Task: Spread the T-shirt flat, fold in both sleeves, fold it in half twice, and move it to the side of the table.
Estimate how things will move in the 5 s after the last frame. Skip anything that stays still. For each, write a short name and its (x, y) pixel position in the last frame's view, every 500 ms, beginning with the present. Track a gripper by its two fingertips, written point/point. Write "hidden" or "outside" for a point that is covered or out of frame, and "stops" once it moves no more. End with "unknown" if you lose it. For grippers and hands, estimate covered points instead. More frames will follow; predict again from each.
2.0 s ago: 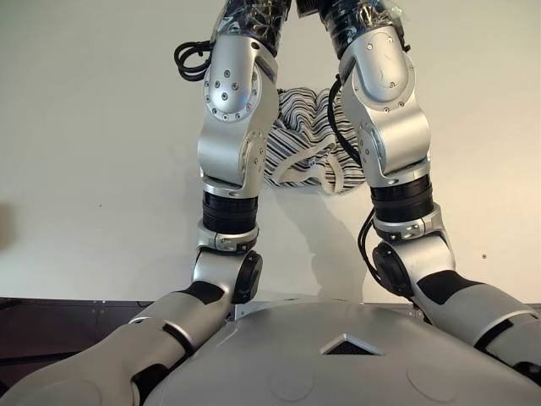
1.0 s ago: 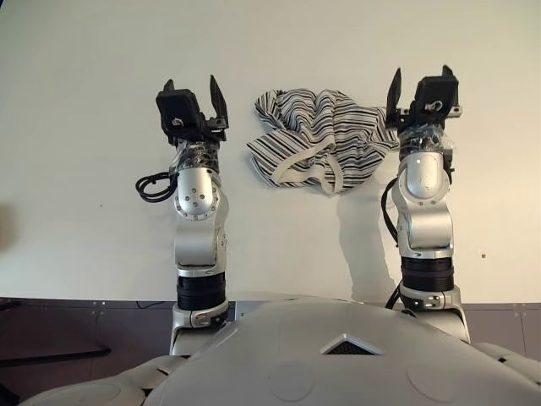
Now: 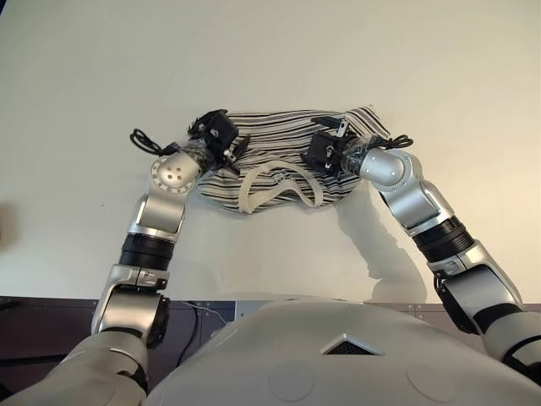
black-and-white striped T-shirt: (289, 156) (306, 145) (306, 145) (306, 146) (306, 146) (306, 145) (317, 76) hidden (309, 30) (328, 73) (347, 116)
left gripper: (227, 111)/(249, 136) (144, 115)/(175, 131) (189, 145)/(214, 174) (212, 152)/(228, 184) (231, 158)/(238, 188) (231, 160)/(231, 172) (177, 3)/(185, 10) outside outside outside outside
right gripper: (311, 119)/(301, 156) (357, 104)/(340, 138) (445, 105)/(424, 143) (416, 122)/(404, 159) (392, 139)/(387, 171) (385, 156)/(389, 167) (455, 0)/(449, 4) outside outside outside outside

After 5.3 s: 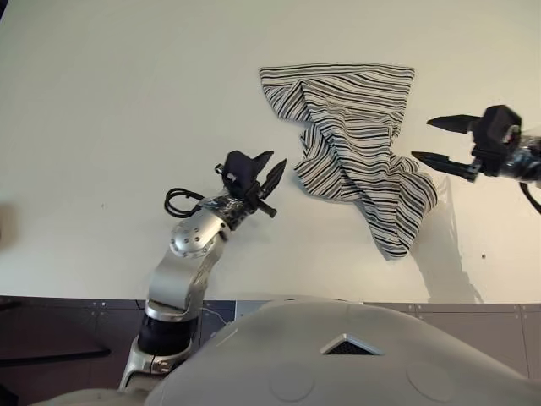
black-and-white striped T-shirt: (358, 141) (335, 148) (312, 155) (301, 159) (306, 159) (312, 159) (311, 160) (300, 161) (289, 162) (287, 157) (294, 140)
left gripper: (273, 151)/(287, 159) (260, 164)/(271, 174) (246, 176)/(255, 189) (235, 182)/(243, 196) (226, 177)/(236, 192) (217, 173)/(229, 188) (214, 175)/(226, 190) (219, 187)/(229, 202) (223, 200)/(232, 214) (225, 161)/(233, 177) (225, 142)/(233, 159)
right gripper: (427, 123)/(411, 153) (400, 153)/(387, 182) (374, 183)/(364, 211) (366, 193)/(357, 220) (389, 172)/(375, 200) (411, 151)/(393, 180) (417, 142)/(398, 171) (399, 149)/(383, 180) (381, 156)/(369, 189) (363, 165)/(352, 193) (347, 155)/(336, 183)

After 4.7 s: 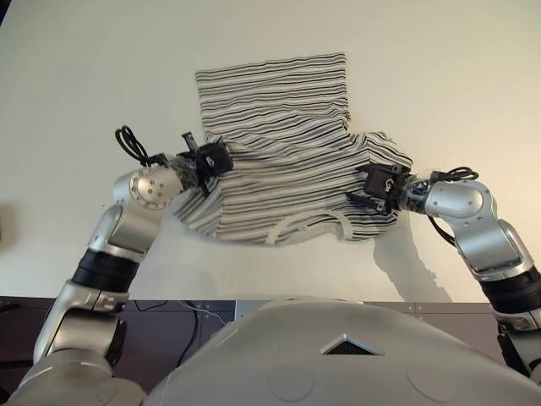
black-and-white striped T-shirt: (286, 155) (299, 131) (312, 107) (315, 102) (316, 102) (316, 103) (316, 104) (310, 108) (307, 110) (298, 124) (286, 145)
left gripper: (226, 145)/(233, 162) (224, 140)/(232, 157) (222, 135)/(231, 152) (202, 105)/(214, 119) (177, 69)/(194, 79) (171, 58)/(189, 66) (239, 143)/(247, 156) (248, 202)/(251, 218) (289, 143)/(299, 160) (234, 178)/(242, 193) (205, 184)/(213, 201)
right gripper: (355, 168)/(346, 195) (342, 146)/(329, 175) (329, 124)/(312, 155) (327, 123)/(310, 154) (327, 128)/(313, 158) (328, 131)/(315, 161) (330, 131)/(316, 163) (362, 124)/(341, 152) (432, 76)/(405, 103) (406, 145)/(389, 168) (422, 129)/(398, 156)

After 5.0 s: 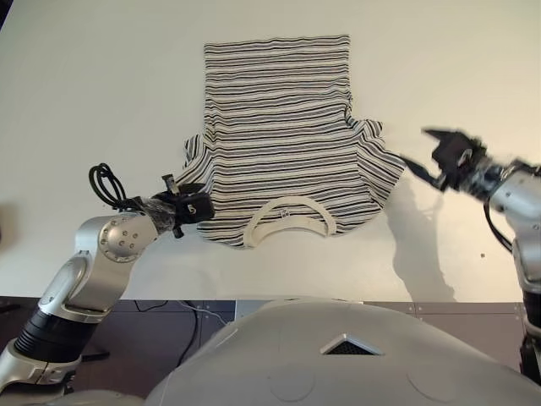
black-and-white striped T-shirt: (286, 145) (290, 140) (306, 146) (306, 146) (306, 146) (306, 146) (309, 145) (313, 144) stops
left gripper: (205, 184)/(213, 201) (194, 172)/(207, 189) (173, 127)/(187, 140) (172, 167)/(178, 189) (188, 159)/(186, 181) (194, 160)/(190, 175) (214, 153)/(211, 162) (251, 159)/(250, 168) (254, 164)/(261, 176) (224, 138)/(240, 151) (230, 126)/(247, 138)
right gripper: (422, 129)/(398, 156) (402, 124)/(383, 148) (452, 107)/(424, 131) (433, 71)/(403, 96) (421, 77)/(393, 101) (416, 83)/(388, 105) (414, 87)/(386, 109) (425, 88)/(398, 112) (453, 109)/(434, 137) (430, 173)/(425, 196) (423, 156)/(424, 182)

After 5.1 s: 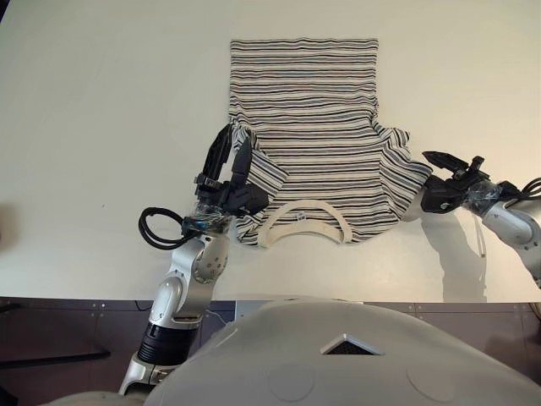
black-and-white striped T-shirt: (314, 143) (314, 143) (308, 141) (306, 140) (306, 140) (306, 140) (308, 154) (307, 156) (310, 134) (308, 145) (305, 169)
left gripper: (231, 124)/(249, 135) (235, 129)/(253, 141) (232, 132)/(249, 145) (211, 144)/(224, 159) (246, 204)/(242, 237) (257, 217)/(249, 239) (251, 241)/(246, 251) (237, 162)/(238, 172) (241, 82)/(246, 92) (219, 81)/(227, 88) (171, 86)/(184, 92)
right gripper: (422, 153)/(424, 179) (422, 167)/(427, 178) (377, 151)/(382, 162) (360, 157)/(353, 173) (389, 192)/(392, 221) (369, 205)/(383, 225) (372, 229)/(384, 239) (390, 167)/(394, 179) (390, 95)/(386, 107) (369, 119)/(367, 136) (345, 174)/(349, 202)

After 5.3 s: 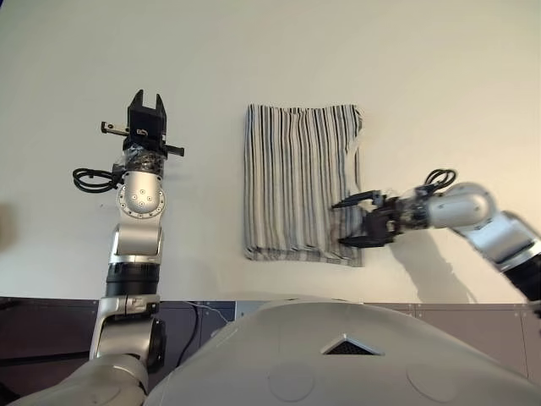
black-and-white striped T-shirt: (303, 184) (302, 175) (302, 175) (302, 175) (302, 173) (302, 169) (301, 152) (297, 144) (379, 117) (483, 97) (512, 106)
left gripper: (142, 90)/(158, 94) (193, 138)/(205, 149) (230, 183)/(230, 204) (254, 216)/(248, 237) (254, 213)/(250, 226) (246, 186)/(246, 196) (244, 129)/(248, 139) (206, 95)/(219, 101) (169, 85)/(185, 89) (153, 51)/(167, 53) (156, 0)/(171, 0)
right gripper: (331, 207)/(337, 241) (362, 161)/(354, 205) (350, 191)/(357, 226) (342, 214)/(358, 239) (347, 212)/(360, 228) (364, 186)/(370, 199) (358, 133)/(360, 146) (318, 98)/(312, 117) (389, 82)/(371, 99) (478, 78)/(452, 90) outside

